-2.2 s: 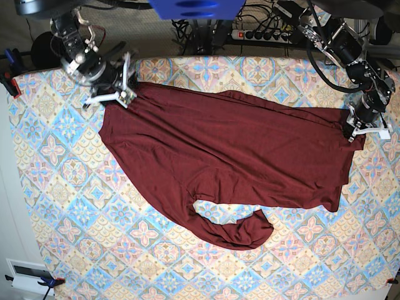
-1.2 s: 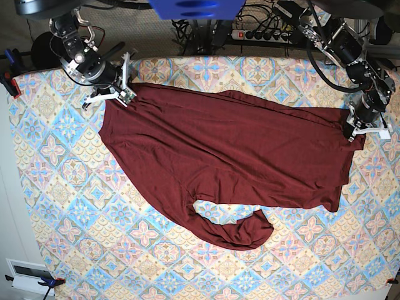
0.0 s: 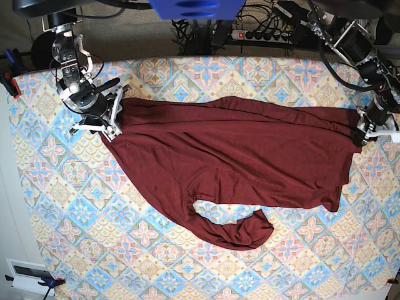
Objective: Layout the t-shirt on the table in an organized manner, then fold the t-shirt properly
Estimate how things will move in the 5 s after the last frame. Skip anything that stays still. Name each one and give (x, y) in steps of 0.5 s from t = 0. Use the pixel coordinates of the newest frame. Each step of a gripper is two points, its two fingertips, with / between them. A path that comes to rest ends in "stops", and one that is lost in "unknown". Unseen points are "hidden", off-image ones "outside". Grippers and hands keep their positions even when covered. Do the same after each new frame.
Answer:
maroon long-sleeved t-shirt: (234, 156) (234, 156) (234, 156) (234, 156) (233, 156) (233, 156) (233, 156) (233, 156) (232, 155) (232, 151) (232, 145)
robot's left gripper: (360, 142)/(357, 148) (364, 125)/(358, 133) (357, 114)/(353, 124) (354, 119)/(350, 129) (339, 131)/(339, 132) (341, 131)/(340, 132) (342, 131)/(341, 132) (342, 131)/(341, 132) (342, 131)/(341, 132) (345, 129)/(345, 130) (356, 114)/(355, 116)
robot's right gripper: (117, 122)/(110, 127) (124, 110)/(117, 117) (125, 110)/(117, 116) (125, 109)/(117, 115) (111, 108)/(102, 112) (95, 120)/(86, 119) (104, 109)/(93, 104) (105, 113)/(96, 108) (113, 116)/(108, 113) (102, 108)/(101, 107) (105, 95)/(104, 94)

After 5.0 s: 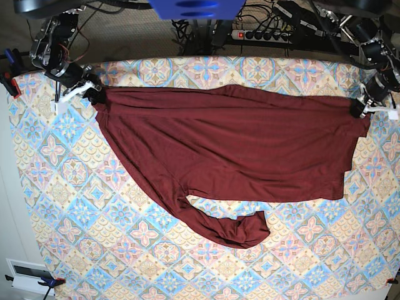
maroon long-sleeved t-shirt: (232, 146) (233, 132) (233, 125) stops
robot's left gripper: (355, 115)/(355, 116) (362, 101)/(361, 102) (364, 90)/(363, 91) (362, 86)/(360, 88) (375, 77)/(369, 88) (389, 115)/(384, 127) (379, 166)/(368, 175) (365, 166)/(355, 176) (350, 171)/(342, 177) (352, 196)/(351, 196) (351, 192)/(350, 193)
robot's right gripper: (104, 96)/(103, 96) (106, 85)/(105, 85) (105, 85)/(104, 85) (106, 82)/(103, 81) (99, 86)/(90, 83) (92, 96)/(83, 93) (115, 125)/(103, 126) (115, 130)/(103, 131) (115, 130)/(103, 131) (126, 142)/(114, 145) (138, 158)/(126, 164)

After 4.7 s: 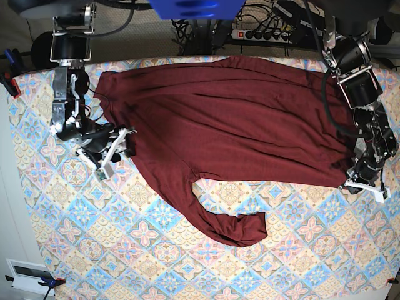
maroon long-sleeved t-shirt: (234, 125) (234, 125) (234, 125) (233, 129) (234, 131) (237, 123) (236, 114) (231, 112) stops
robot's left gripper: (352, 194)/(351, 194) (350, 191)/(350, 192) (350, 191)/(349, 192) (352, 196)/(352, 196) (358, 194)/(357, 195) (362, 186)/(361, 186) (363, 162)/(362, 162) (363, 141)/(362, 141) (359, 128)/(354, 129) (383, 135)/(375, 140) (374, 137)/(367, 143)
robot's right gripper: (133, 149)/(120, 154) (145, 167)/(134, 173) (144, 165)/(137, 169) (123, 185)/(123, 185) (124, 169)/(124, 169) (110, 153)/(110, 153) (113, 134)/(113, 134) (118, 115)/(118, 115) (115, 104)/(115, 104) (110, 101)/(100, 106) (138, 152)/(129, 157)

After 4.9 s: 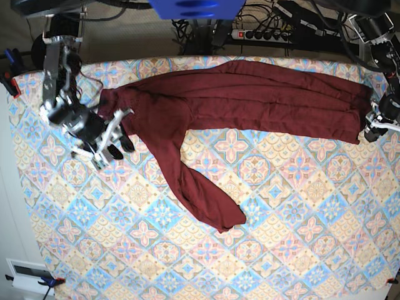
maroon long-sleeved t-shirt: (229, 112) (229, 112) (229, 112) (232, 111) (235, 109) (236, 107) (236, 107) (236, 107) (236, 107) (240, 106) (243, 105)
robot's left gripper: (375, 137)/(368, 142) (373, 137)/(366, 142) (373, 137)/(366, 142) (373, 137)/(367, 142) (371, 136)/(364, 141) (362, 136)/(355, 141) (302, 172)/(292, 171) (234, 181)/(224, 179) (222, 182)/(212, 181) (264, 193)/(264, 193) (349, 159)/(348, 159)
robot's right gripper: (129, 145)/(120, 151) (162, 174)/(154, 179) (176, 174)/(164, 181) (187, 165)/(186, 166) (209, 122)/(209, 122) (216, 83)/(215, 86) (202, 98)/(197, 106) (202, 103)/(198, 111) (199, 106)/(194, 114) (200, 111)/(195, 119) (200, 114)/(195, 123)

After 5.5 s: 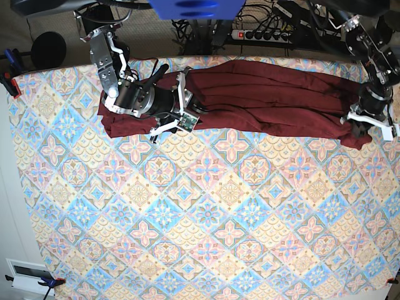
robot's left gripper: (357, 138)/(357, 138) (364, 126)/(363, 126) (376, 142)/(376, 142) (379, 126)/(379, 126) (358, 119)/(353, 120) (360, 118)/(350, 120) (359, 110)/(350, 113) (360, 116)/(351, 119) (361, 120)/(352, 123) (375, 119)/(367, 123) (384, 119)/(373, 122)
robot's right gripper: (200, 110)/(196, 119) (190, 120)/(185, 128) (191, 117)/(186, 124) (191, 116)/(186, 124) (159, 131)/(149, 142) (155, 127)/(146, 138) (164, 119)/(156, 130) (155, 126)/(154, 127) (158, 91)/(157, 92) (150, 97)/(144, 105) (158, 97)/(151, 106)

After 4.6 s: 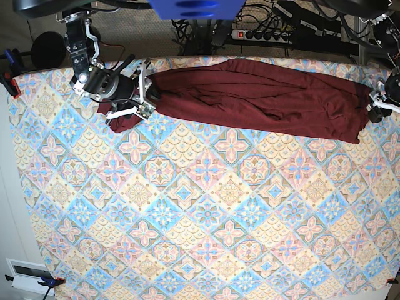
maroon long-sleeved t-shirt: (241, 99) (241, 99) (241, 99) (241, 99) (259, 102) (268, 104) (257, 103) (249, 103) (245, 103) stops
robot's left gripper: (381, 118)/(372, 123) (385, 122)/(372, 124) (376, 115)/(361, 116) (359, 114)/(344, 112) (361, 116)/(359, 116) (398, 126)/(396, 126) (363, 127)/(360, 127) (325, 121)/(323, 120) (289, 112)/(287, 111) (298, 120)/(290, 114) (341, 121)/(333, 120)
robot's right gripper: (154, 97)/(147, 106) (158, 97)/(150, 107) (158, 98)/(151, 107) (158, 98)/(151, 107) (161, 98)/(153, 108) (163, 101)/(156, 110) (157, 105)/(149, 114) (150, 109)/(141, 117) (149, 111)/(141, 119) (149, 111)/(140, 119) (142, 107)/(130, 115)

